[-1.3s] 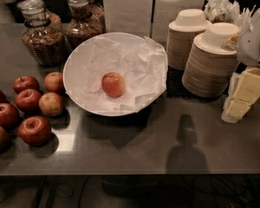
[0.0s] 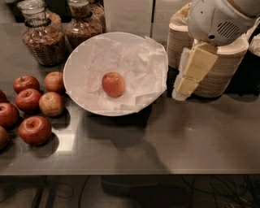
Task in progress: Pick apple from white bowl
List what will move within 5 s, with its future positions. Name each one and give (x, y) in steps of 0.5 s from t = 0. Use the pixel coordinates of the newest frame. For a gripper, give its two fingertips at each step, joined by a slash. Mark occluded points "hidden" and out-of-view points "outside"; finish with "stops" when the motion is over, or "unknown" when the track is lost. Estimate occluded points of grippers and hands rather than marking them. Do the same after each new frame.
robot gripper with yellow fingers: (179, 98)/(171, 22) (166, 95)/(158, 21) (148, 94)/(145, 27) (132, 95)/(133, 35) (124, 96)/(124, 41) (118, 97)/(118, 47) (115, 101)/(114, 51) (117, 105)/(114, 57) (114, 104)/(111, 65) (113, 101)/(110, 69) (111, 97)/(108, 73)

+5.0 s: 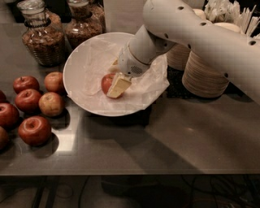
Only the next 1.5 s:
red apple: (113, 86) (113, 86) (112, 80) (114, 52)
robot gripper with yellow fingers: (111, 97)/(108, 73) (111, 97)/(108, 73) (110, 91)/(107, 67) (114, 66)/(107, 37)

